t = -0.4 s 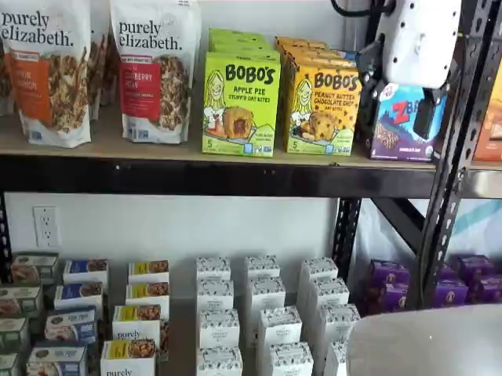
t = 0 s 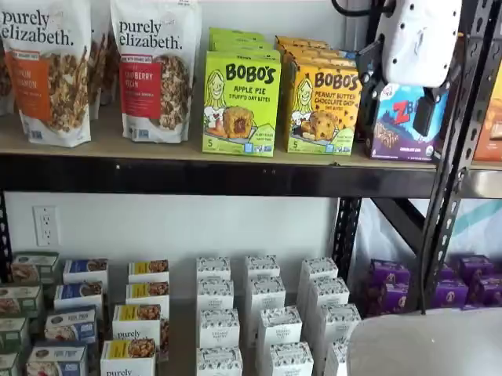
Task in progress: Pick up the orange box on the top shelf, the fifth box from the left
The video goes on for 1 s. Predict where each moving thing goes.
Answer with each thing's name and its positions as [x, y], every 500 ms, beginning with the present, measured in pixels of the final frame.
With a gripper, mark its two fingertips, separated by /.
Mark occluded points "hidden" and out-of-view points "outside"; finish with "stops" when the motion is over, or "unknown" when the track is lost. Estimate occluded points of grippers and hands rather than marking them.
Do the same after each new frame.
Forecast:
robot gripper: [364, 127]/[422, 135] [362, 121]/[419, 125] [348, 112]/[397, 110]

